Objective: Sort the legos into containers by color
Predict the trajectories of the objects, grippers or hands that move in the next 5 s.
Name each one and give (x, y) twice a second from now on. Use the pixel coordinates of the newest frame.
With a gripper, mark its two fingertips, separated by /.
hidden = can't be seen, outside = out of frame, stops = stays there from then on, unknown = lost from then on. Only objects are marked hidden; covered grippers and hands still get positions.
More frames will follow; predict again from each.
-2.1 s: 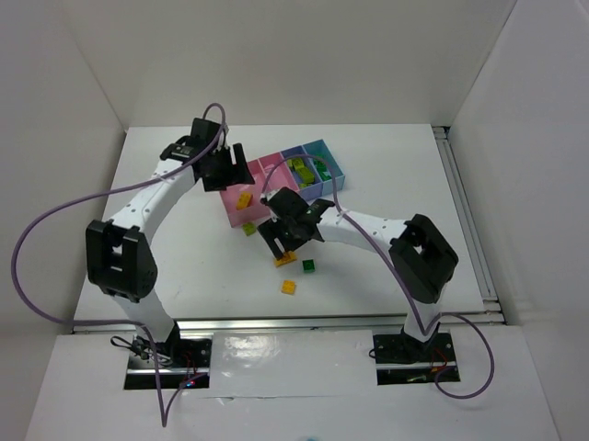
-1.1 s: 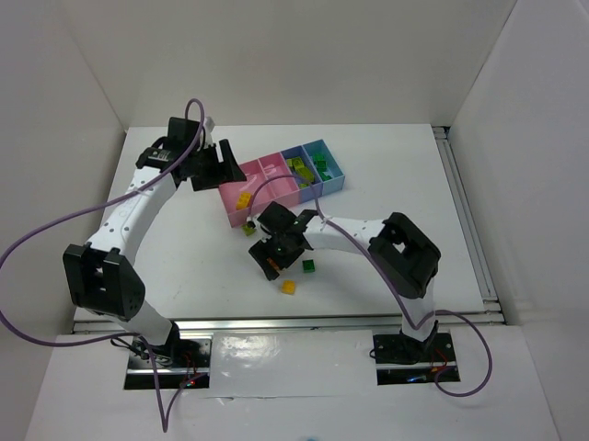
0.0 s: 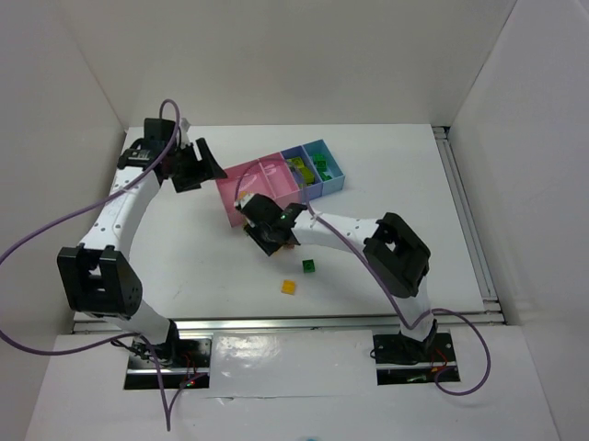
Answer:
long yellow brick: hidden (253, 172) (251, 188) stops
small square yellow brick: (288, 287) (288, 287) (288, 287) (288, 287) (290, 285) (293, 282) hidden (254, 202) stops
brown brick: (290, 237) (290, 237) (290, 237) hidden hidden hidden (290, 237) (290, 237) (291, 237) (297, 228) (296, 204)
robot's left gripper: (201, 185)/(222, 177) (178, 194)/(199, 181) (178, 204)/(199, 191) (180, 204)/(201, 191) (182, 207)/(203, 195) (182, 206)/(203, 193) (181, 207)/(202, 194) (179, 208)/(200, 195) (182, 211)/(203, 198) stops
robot's right gripper: (268, 246)/(275, 240) (236, 165)/(258, 156) (274, 220)/(294, 209) (278, 285)/(296, 269) (284, 291)/(295, 280) (276, 264)/(285, 257) (251, 177)/(265, 171) (272, 193)/(293, 188) (284, 235)/(308, 233) (292, 232)/(300, 232) (281, 174)/(291, 173)

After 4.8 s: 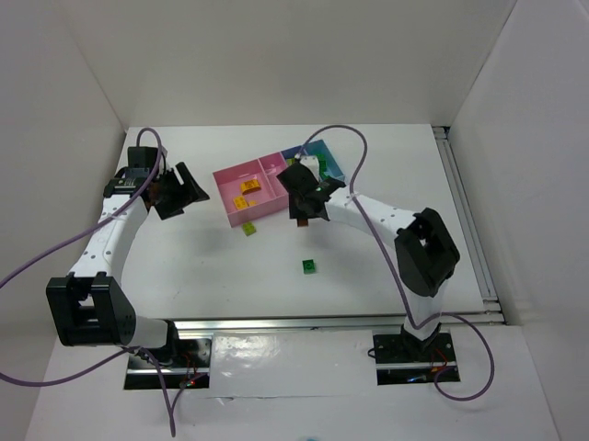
brown brick: (302, 217) (289, 187) (280, 181) (277, 181) (277, 181) (277, 181) (277, 181) (277, 181) hidden (277, 181) (277, 181)
dark green brick: (308, 266) (308, 266) (308, 266) (308, 266) (311, 264) hidden hidden hidden hidden (328, 170) (328, 170)
robot's left gripper: (183, 210)/(204, 198) (184, 211)/(205, 199) (185, 213)/(206, 202) (190, 217)/(209, 207) (226, 231)/(244, 225) (241, 231)/(262, 223) (240, 233)/(255, 226) (247, 229)/(253, 226) (277, 192)/(283, 190) (298, 177)/(306, 175) (298, 173)/(324, 166)
robot's right gripper: (297, 212)/(306, 212) (277, 164)/(289, 163) (299, 191)/(317, 190) (301, 262)/(325, 258) (306, 267)/(316, 265) (312, 231)/(322, 230) (318, 225)/(328, 224) (321, 187)/(331, 187) (324, 162)/(333, 163) (323, 144)/(348, 148) (384, 177)/(410, 193)

